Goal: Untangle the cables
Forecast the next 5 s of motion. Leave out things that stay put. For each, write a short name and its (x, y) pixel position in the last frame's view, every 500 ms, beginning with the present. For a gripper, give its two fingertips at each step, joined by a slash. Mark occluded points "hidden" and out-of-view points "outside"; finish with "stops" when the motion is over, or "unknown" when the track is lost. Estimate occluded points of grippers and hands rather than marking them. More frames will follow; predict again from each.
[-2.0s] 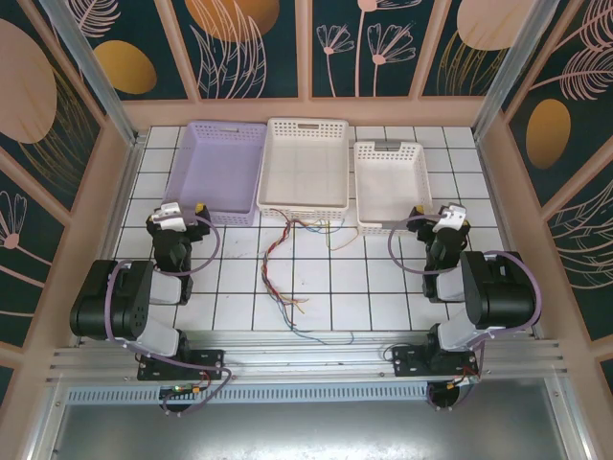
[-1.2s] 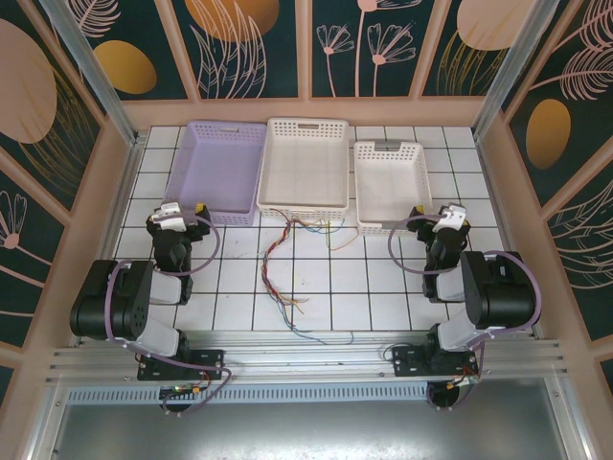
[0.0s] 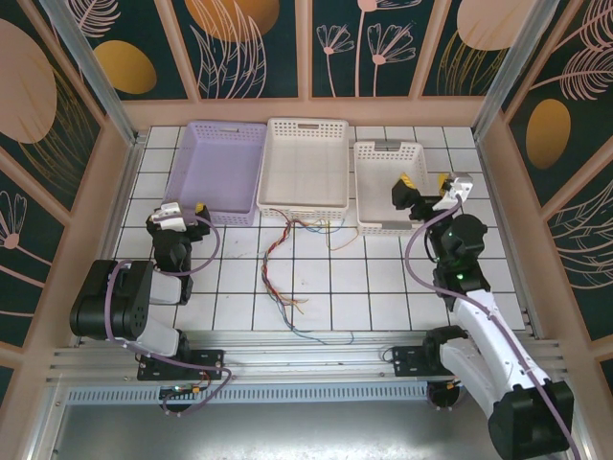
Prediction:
tangled multicolored cable bundle: (290, 266) (290, 266) (290, 266) (290, 266) (290, 266) (289, 267) (284, 268) (278, 258) (278, 244) (279, 230) (285, 221)
red cable: (277, 261) (277, 261) (277, 261) (277, 261) (277, 261) (276, 260) (271, 256) (266, 241) (268, 227) (269, 213) (274, 205)
robot's left gripper: (163, 211)/(197, 205) (163, 211)/(197, 205) (153, 204)/(189, 196) (144, 186)/(174, 166) (154, 200)/(184, 183) (161, 201)/(190, 185) (175, 201)/(201, 188) (204, 231)/(219, 222) (216, 237)/(226, 232) (235, 237)/(242, 235) (271, 236)/(280, 239)
robot's right gripper: (404, 175)/(438, 175) (395, 187)/(423, 188) (336, 198)/(365, 194) (284, 237)/(310, 227) (265, 247)/(286, 240) (257, 240)/(271, 237) (261, 236)/(263, 236) (252, 209)/(253, 208) (252, 206)/(253, 206) (259, 172)/(260, 173) (254, 176)/(255, 177)

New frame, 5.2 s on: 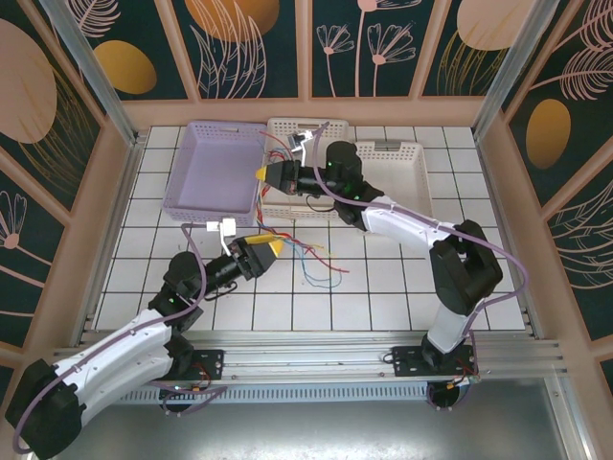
tangled multicolored cable bundle: (288, 219) (286, 219) (283, 232) (282, 231) (294, 233) (304, 217) (309, 208) (300, 201) (290, 193) (287, 188) (319, 203)
red cable: (276, 204) (277, 204) (273, 216) (275, 219) (287, 225) (300, 211) (306, 201) (295, 193) (284, 186) (280, 180) (315, 195)
robot's left gripper: (273, 237)/(281, 242) (274, 238)/(283, 244) (279, 237)/(285, 240) (278, 244)/(279, 244) (286, 255)/(286, 255) (294, 239)/(295, 239) (302, 221)/(302, 221) (307, 213)/(308, 214) (292, 202)/(293, 202) (271, 198)/(272, 198) (308, 215)/(309, 215)
robot's right gripper: (258, 174)/(258, 174) (263, 172)/(264, 173) (256, 188)/(257, 188) (264, 194)/(264, 194) (288, 187)/(296, 188) (352, 177)/(370, 177) (373, 193)/(400, 197) (365, 207)/(388, 211) (403, 216)/(435, 225) (395, 228)/(425, 237) (344, 212)/(358, 221)

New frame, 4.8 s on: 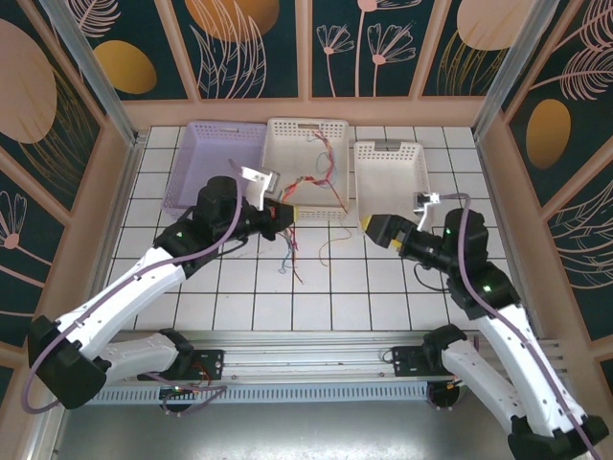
tangled multicolored cable bundle: (309, 195) (337, 218) (343, 210) (344, 206) (355, 190) (362, 189) (357, 187) (356, 192) (356, 205) (353, 218) (323, 230)
red cable: (305, 187) (335, 211) (340, 204) (342, 198) (353, 187) (361, 182) (355, 183) (355, 186) (356, 194) (354, 206) (324, 230)
robot's left gripper: (295, 207)/(296, 208) (324, 225)/(325, 226) (333, 232)/(333, 232) (334, 229)/(335, 229) (325, 236)/(332, 245) (323, 264)/(330, 277) (337, 258)/(344, 268) (341, 254)/(346, 262) (335, 262)/(335, 262) (327, 264)/(327, 264) (327, 256)/(327, 256)
robot's right gripper: (364, 221)/(381, 229) (309, 210)/(323, 218) (315, 198)/(323, 203) (323, 193)/(327, 196) (335, 185)/(335, 185) (342, 179)/(342, 180) (332, 186)/(333, 187) (332, 189)/(333, 190) (338, 193)/(338, 194) (343, 202)/(343, 203) (341, 209)/(349, 214)

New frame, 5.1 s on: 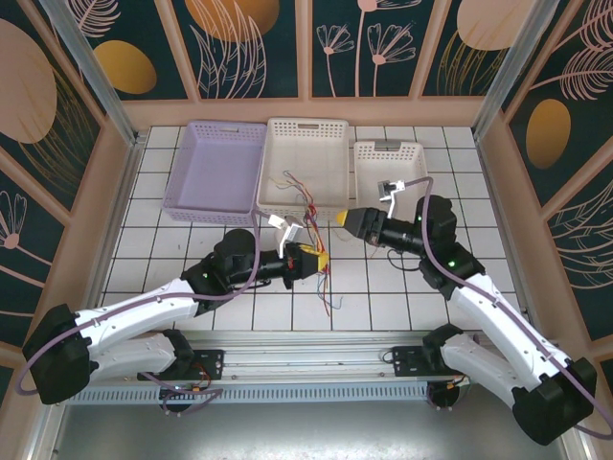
tangled multicolored cable bundle: (317, 233) (320, 240) (322, 246) (325, 253) (318, 247) (312, 255) (312, 257) stops
red cable: (318, 235) (320, 240) (322, 244) (325, 249) (319, 244) (313, 249) (312, 249) (317, 251) stops
robot's left gripper: (327, 256)/(327, 256) (329, 266)/(329, 266) (328, 273)/(328, 273) (325, 275)/(325, 275) (323, 277)/(323, 277) (316, 275)/(316, 275) (312, 275)/(312, 275) (317, 282)/(317, 282) (320, 281)/(320, 281) (317, 276)/(319, 287) (315, 277)/(317, 283)
robot's right gripper: (337, 217)/(344, 220) (322, 240)/(325, 240) (319, 247)/(321, 246) (319, 254)/(320, 252) (316, 259)/(316, 259) (321, 255)/(321, 255) (329, 251)/(330, 250) (324, 267)/(322, 258) (314, 271)/(314, 268) (317, 265)/(317, 265) (317, 264)/(317, 264)

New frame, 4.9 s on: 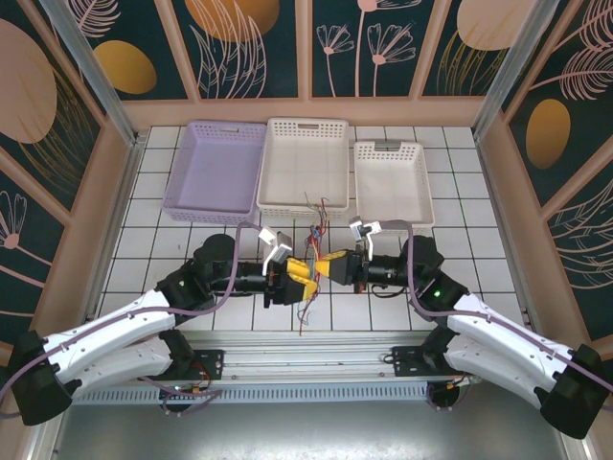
tangled multicolored cable bundle: (315, 259) (313, 260) (305, 258) (301, 260) (301, 264) (305, 257) (295, 263) (296, 267) (301, 269) (302, 268) (306, 265)
red cable: (319, 252) (320, 253) (322, 248) (312, 249) (307, 252) (311, 243) (301, 248) (302, 251) (307, 253) (309, 251) (312, 249)
robot's left gripper: (315, 275)/(317, 285) (313, 275)/(313, 276) (302, 263)/(302, 263) (280, 256)/(281, 257) (298, 261)/(298, 261) (302, 263)/(303, 263) (288, 261)/(288, 262) (288, 265)/(288, 266) (297, 265)/(297, 266) (296, 264)/(301, 271) (292, 258)/(304, 277)
robot's right gripper: (317, 264)/(317, 263) (320, 264)/(320, 264) (339, 252)/(340, 252) (364, 239)/(364, 239) (321, 253)/(325, 247) (317, 242)/(317, 242) (361, 224)/(361, 224) (336, 241)/(342, 239) (313, 247)/(317, 243) (316, 241)/(316, 241) (314, 247)/(314, 246)

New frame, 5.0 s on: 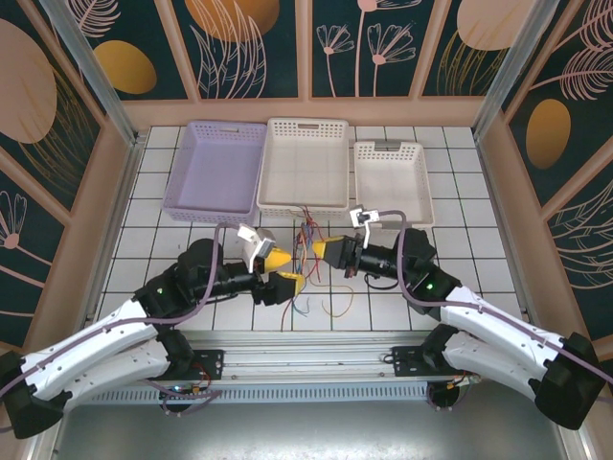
tangled multicolored cable bundle: (306, 265) (296, 264) (292, 265) (291, 262) (269, 238) (234, 242) (244, 244) (279, 239) (291, 238) stops
red cable: (312, 249) (307, 252) (321, 251) (343, 236) (365, 218) (416, 205) (403, 192) (351, 176) (321, 171) (303, 170) (303, 177)
robot's left gripper: (291, 258)/(304, 278) (297, 257)/(301, 262) (282, 256)/(282, 257) (262, 252)/(262, 252) (243, 239)/(243, 239) (209, 224)/(209, 224) (214, 222)/(214, 222) (261, 222)/(261, 222) (271, 221)/(271, 221) (272, 216)/(272, 216) (271, 221)/(271, 221)
robot's right gripper: (315, 245)/(315, 245) (308, 256)/(308, 256) (331, 244)/(331, 244) (370, 229)/(370, 229) (404, 214)/(404, 214) (447, 209)/(447, 209) (442, 193)/(442, 194) (376, 170)/(376, 170) (348, 153)/(348, 154) (326, 153)/(327, 153) (317, 151)/(331, 154)

